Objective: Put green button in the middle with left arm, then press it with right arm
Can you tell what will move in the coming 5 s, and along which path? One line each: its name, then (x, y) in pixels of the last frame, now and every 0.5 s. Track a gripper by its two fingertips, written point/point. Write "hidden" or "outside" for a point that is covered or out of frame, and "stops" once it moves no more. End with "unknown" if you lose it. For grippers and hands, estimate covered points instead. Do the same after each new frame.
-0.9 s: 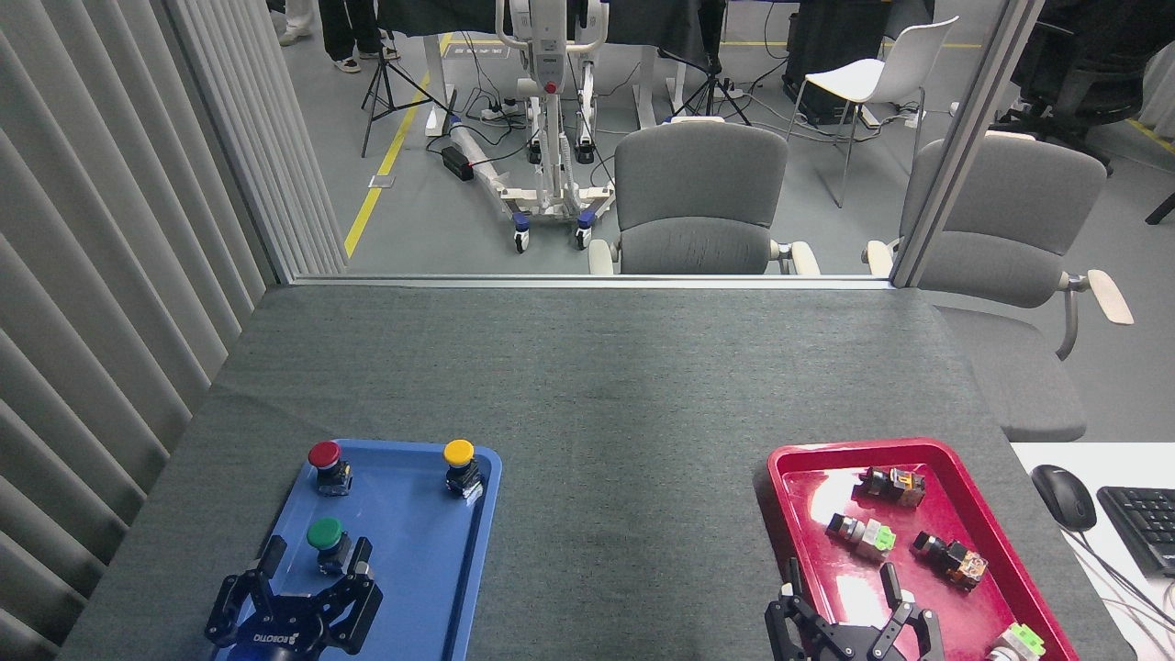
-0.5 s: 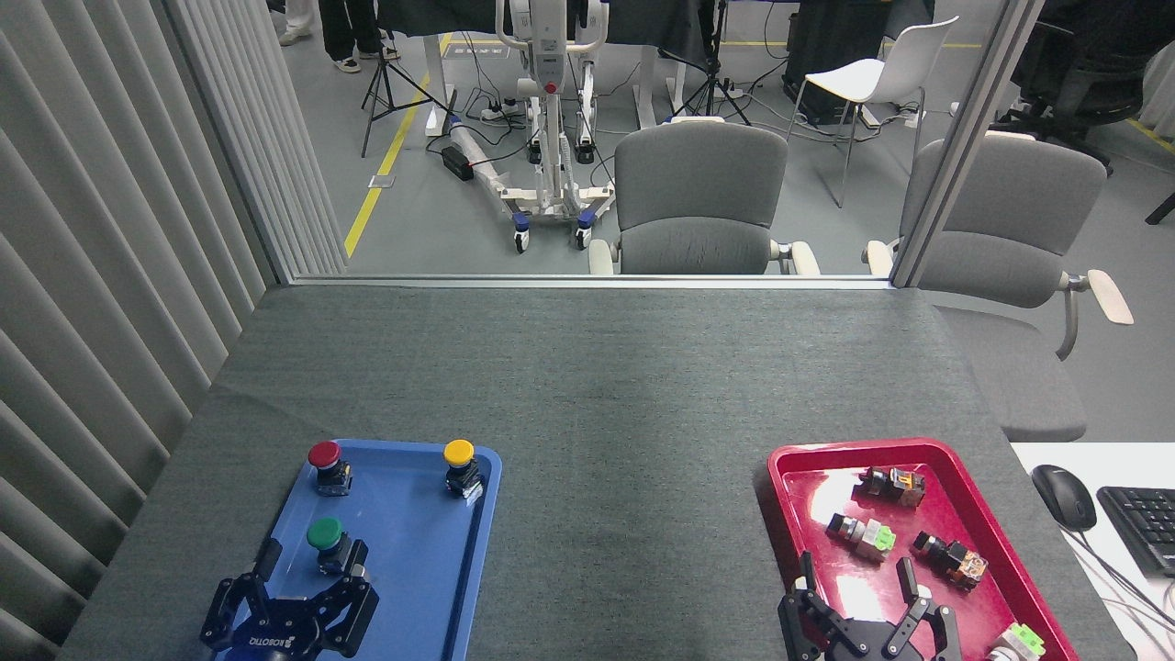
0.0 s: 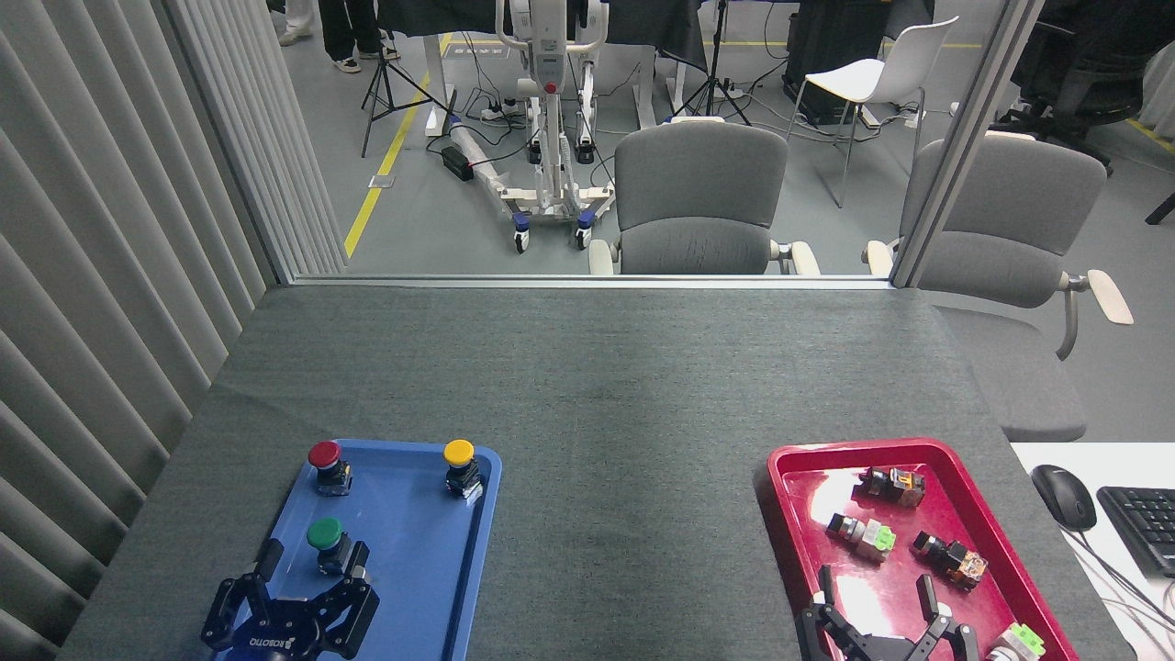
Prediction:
green push button: (329, 545) (329, 545) (329, 545) (329, 545) (329, 545) (329, 545) (329, 545) (334, 532) (538, 527) (650, 586) (645, 593)
robot's left gripper: (286, 535)/(364, 539) (294, 534)/(371, 541) (296, 537)/(372, 543) (298, 541)/(374, 546) (300, 556)/(372, 556) (286, 542)/(357, 541) (306, 524)/(342, 523) (344, 515)/(344, 515) (549, 501)/(549, 501) (675, 565)/(675, 565) (625, 559)/(684, 607)
robot's right gripper: (914, 576)/(824, 569) (919, 585)/(829, 577) (921, 590)/(830, 583) (929, 591)/(838, 582) (930, 591)/(839, 582) (933, 590)/(842, 582) (931, 591)/(841, 583) (931, 592)/(840, 584) (928, 593)/(838, 585) (924, 591)/(835, 584) (885, 566)/(801, 562)

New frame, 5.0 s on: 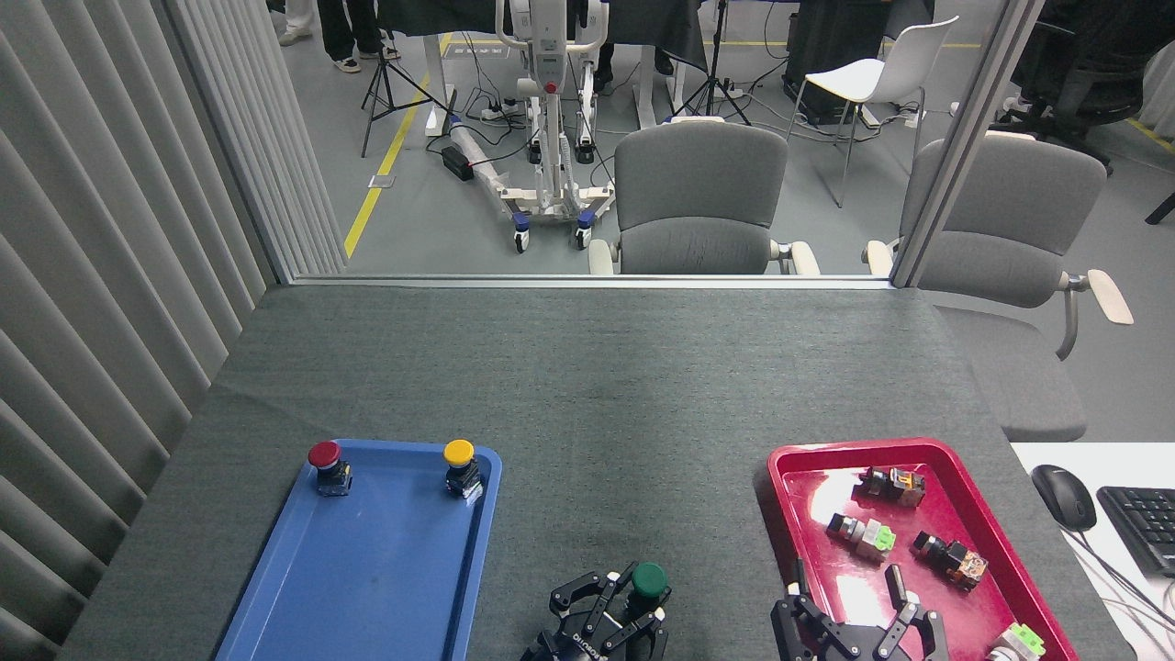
robot's left gripper: (624, 558)/(684, 607) (608, 540)/(671, 583) (351, 534)/(424, 542) (322, 524)/(397, 528) (279, 507)/(357, 513) (266, 505)/(344, 508) (255, 524)/(334, 525) (244, 532)/(321, 528) (240, 531)/(316, 526) (239, 507)/(315, 500) (241, 514)/(316, 508)
robot's right gripper: (882, 565)/(800, 560) (794, 537)/(746, 539) (717, 540)/(695, 544) (661, 550)/(658, 551) (649, 557)/(649, 557) (640, 569)/(640, 569) (703, 532)/(633, 544) (791, 530)/(709, 533) (845, 554)/(763, 553) (844, 568)/(763, 566) (845, 569)/(764, 566)

